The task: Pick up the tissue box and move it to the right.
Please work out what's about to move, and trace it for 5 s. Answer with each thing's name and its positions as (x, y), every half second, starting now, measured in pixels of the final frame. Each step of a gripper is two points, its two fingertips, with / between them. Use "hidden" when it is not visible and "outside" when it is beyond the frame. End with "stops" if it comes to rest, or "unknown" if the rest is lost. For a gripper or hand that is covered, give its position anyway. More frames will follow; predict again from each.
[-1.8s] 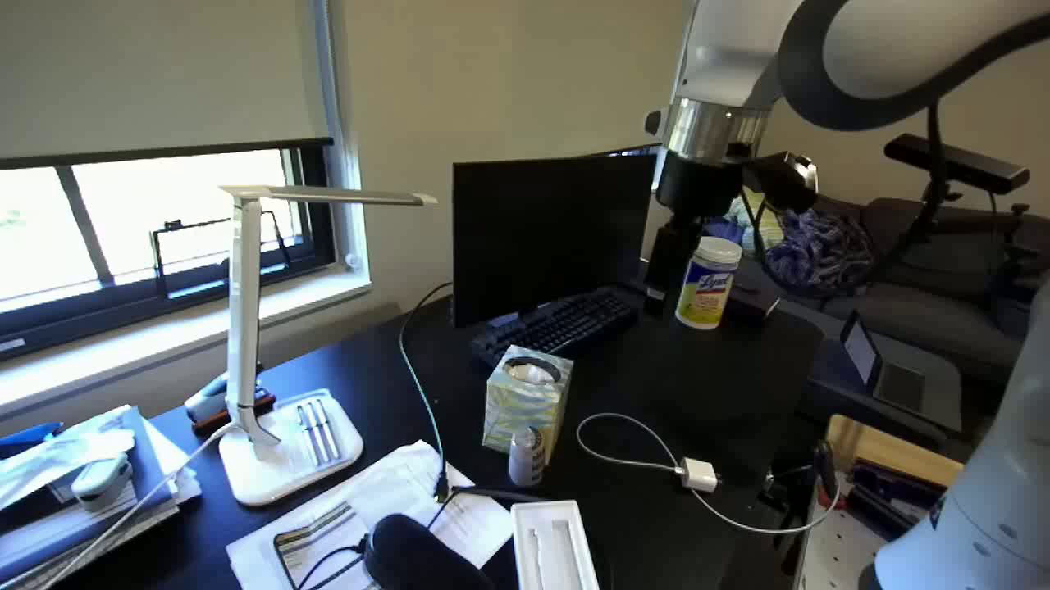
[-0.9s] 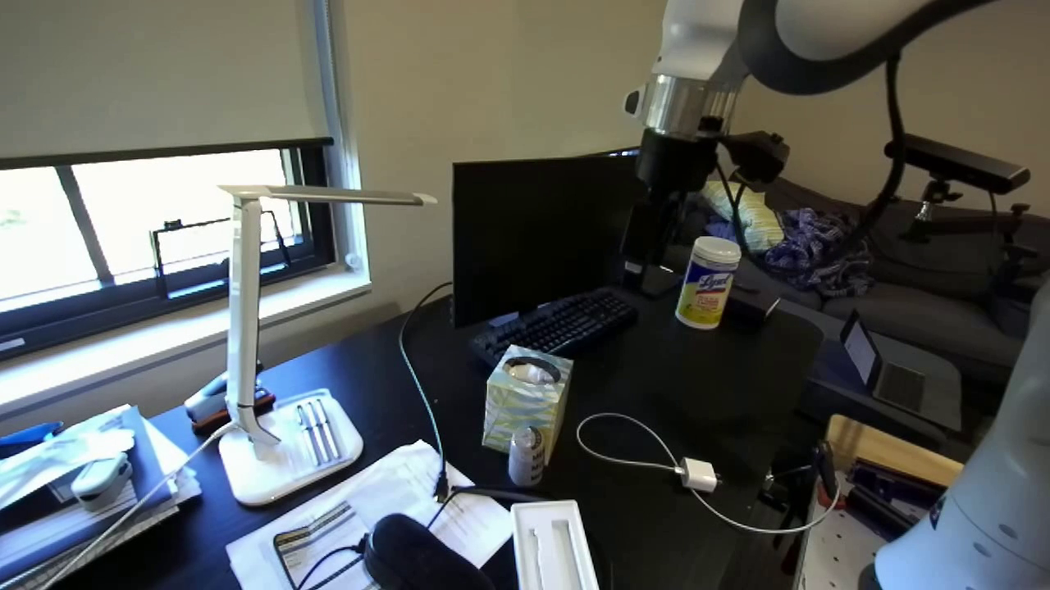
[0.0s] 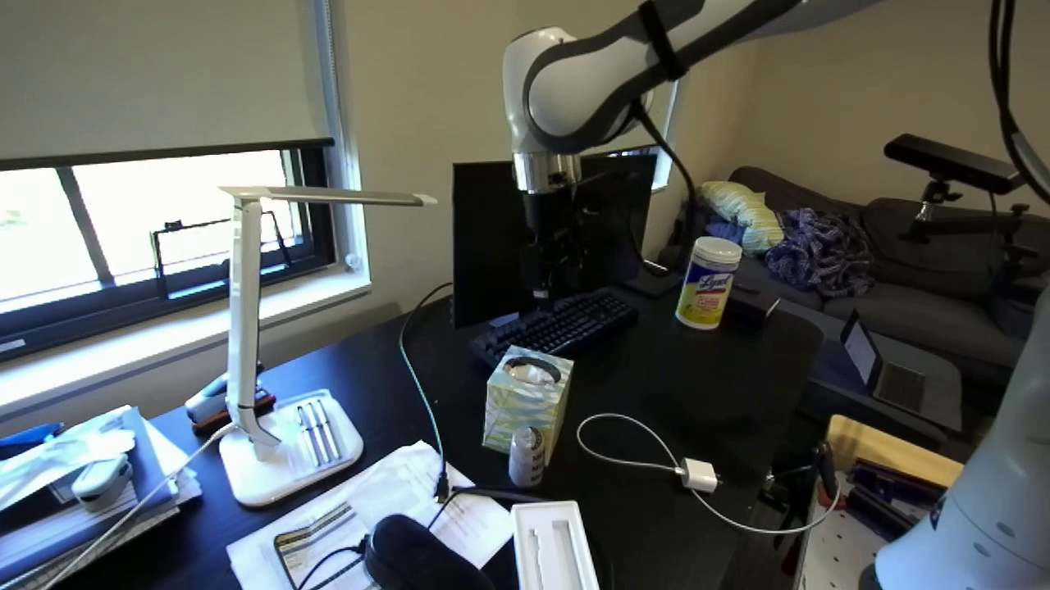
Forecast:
yellow patterned tissue box: (527, 403) (527, 403) (527, 403) (529, 403) (533, 402) (539, 382) (568, 317) (625, 224) (652, 179) (680, 145) (713, 132)
small silver bottle: (525, 457) (525, 457) (525, 457) (525, 457) (525, 457) (516, 468) (500, 483) stops
gripper: (577, 285)/(550, 309) (560, 305)/(536, 332) (544, 323)/(523, 353) (563, 346)/(544, 377) (571, 355)/(558, 374) (572, 361)/(569, 366) (612, 307)/(611, 308) (696, 212)/(695, 212) (740, 144)/(739, 145) (731, 146)/(729, 147) (744, 142)/(743, 142)

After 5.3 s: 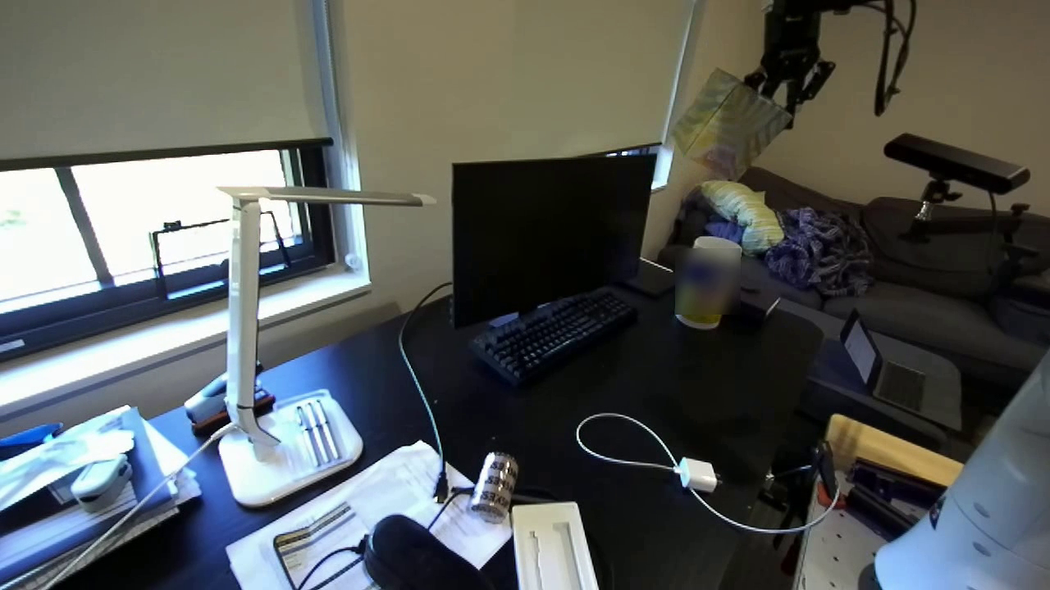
yellow patterned tissue box: (730, 125) (761, 126) (759, 150) (758, 177) (758, 181) (736, 201) (730, 216) (745, 216) (742, 215) (741, 218) (737, 223)
gripper: (789, 129)/(787, 129) (813, 127)/(812, 127) (811, 144)/(809, 145) (811, 165)/(810, 165) (806, 170)/(805, 170) (779, 192)/(777, 192) (774, 205)/(773, 205) (789, 207)/(787, 207) (787, 204)/(786, 205) (786, 207)/(784, 207) (778, 216)/(777, 216)

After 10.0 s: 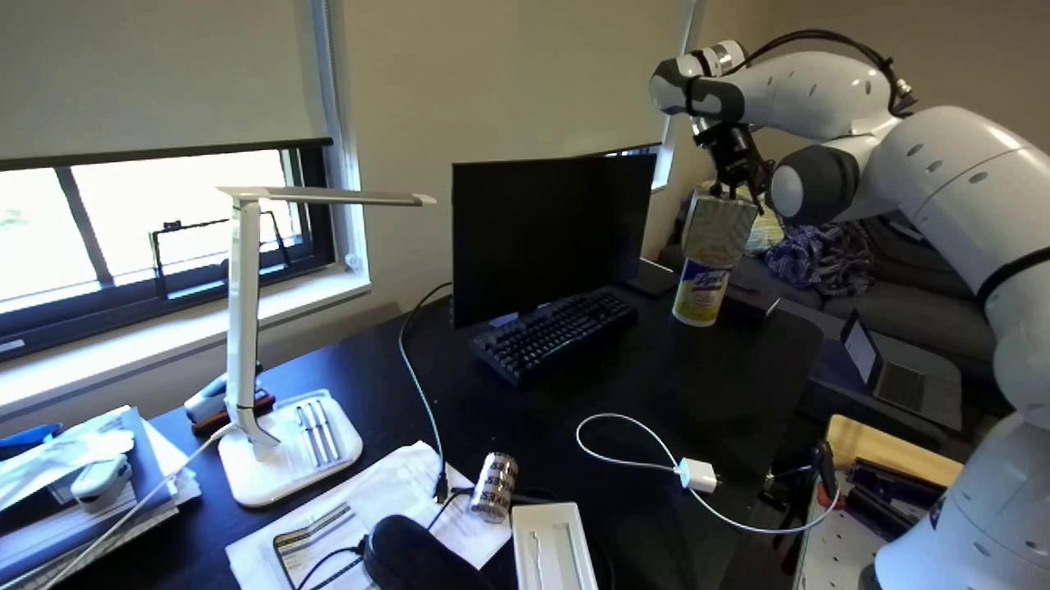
yellow patterned tissue box: (719, 228) (685, 230) (664, 233) (661, 236) (662, 236) (697, 237) (736, 250) (733, 255) stops
yellow disinfecting wipes canister: (704, 280) (678, 264) (665, 262) (657, 268) stops
gripper: (763, 214)/(761, 215) (721, 221)/(719, 222) (701, 222)/(699, 223) (695, 221)/(693, 222) (702, 223)/(701, 224) (733, 226)/(732, 227) (781, 244)/(780, 244) (762, 231)/(750, 239) (739, 203)/(712, 218) (724, 173)/(695, 191) (738, 156)/(708, 178)

